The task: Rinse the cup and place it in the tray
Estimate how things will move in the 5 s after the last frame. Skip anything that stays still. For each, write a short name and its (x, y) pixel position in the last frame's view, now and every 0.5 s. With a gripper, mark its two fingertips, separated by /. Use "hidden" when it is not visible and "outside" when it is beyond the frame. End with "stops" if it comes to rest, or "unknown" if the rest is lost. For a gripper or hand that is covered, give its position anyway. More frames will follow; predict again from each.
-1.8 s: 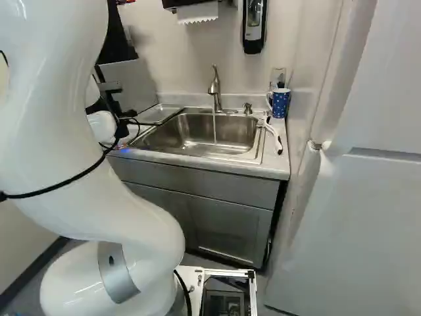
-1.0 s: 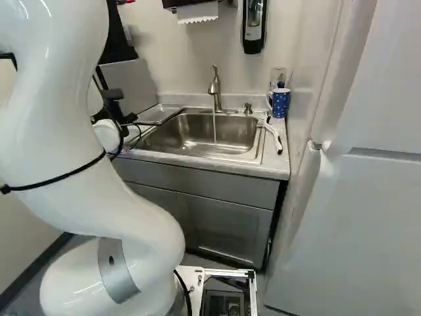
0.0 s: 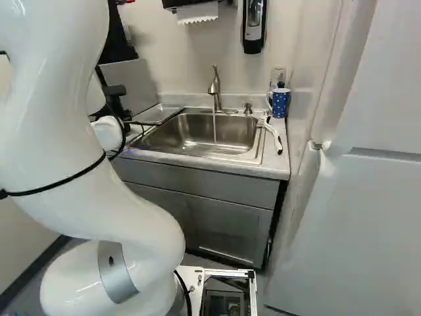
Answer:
dark blue cup: (120, 118) (129, 111) (140, 109) (150, 108) (161, 108) (171, 108) (182, 112) (193, 117) (203, 119) (211, 119) (212, 119)
black robot gripper: (111, 115)/(128, 114) (120, 106)/(138, 105) (131, 105)/(149, 104) (142, 104)/(160, 104) (152, 104)/(170, 104) (162, 104)/(180, 104) (174, 108)/(191, 108) (185, 114)/(202, 114) (195, 117)/(212, 117) (203, 117)/(220, 117) (203, 117)/(221, 117)

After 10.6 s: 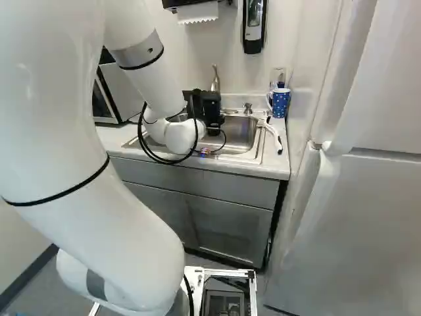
dark blue cup: (212, 119) (208, 119) (205, 118) (198, 116) (187, 112) (176, 108) (168, 104) (163, 101) (157, 99) stops
black robot gripper: (203, 117)/(221, 117) (200, 116)/(217, 116) (196, 116)/(214, 116) (190, 113)/(207, 113) (179, 109)/(197, 109) (168, 104)/(186, 104) (160, 101)/(178, 101) (154, 98)/(173, 98) (148, 95)/(167, 95) (148, 93)/(166, 97) (149, 91)/(165, 100)

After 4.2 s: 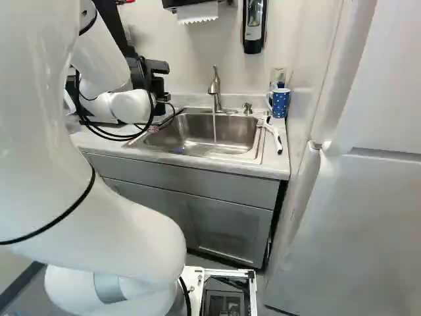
black robot gripper: (147, 94)/(166, 95) (148, 92)/(165, 98) (150, 91)/(165, 101) (152, 89)/(163, 103) (154, 88)/(162, 104) (157, 88)/(161, 105) (160, 88)/(159, 106) stops

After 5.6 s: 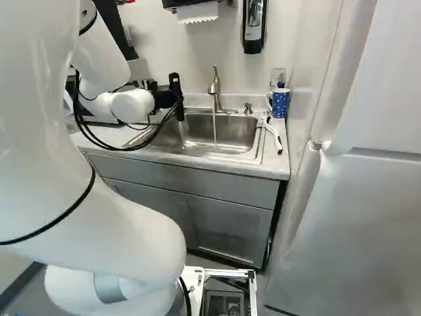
black robot gripper: (158, 87)/(160, 105) (155, 87)/(162, 104) (152, 89)/(163, 103) (150, 90)/(165, 101) (148, 92)/(165, 99) (147, 94)/(166, 97) (146, 93)/(165, 94) (146, 92)/(165, 93) (144, 91)/(163, 91) (145, 93)/(163, 93) (145, 96)/(164, 96)

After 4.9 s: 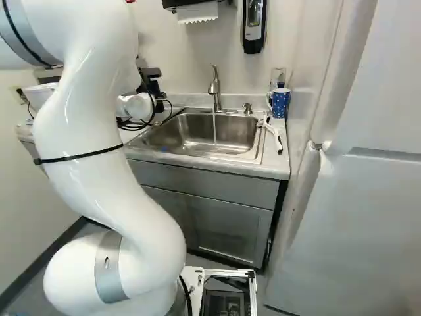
black robot gripper: (145, 95)/(164, 95) (145, 99)/(164, 99) (146, 101)/(164, 101) (141, 101)/(170, 101) (140, 95)/(170, 95) (138, 90)/(169, 90) (137, 86)/(168, 86) (137, 82)/(168, 82) (144, 76)/(176, 76) (152, 69)/(184, 69) (161, 62)/(193, 62)

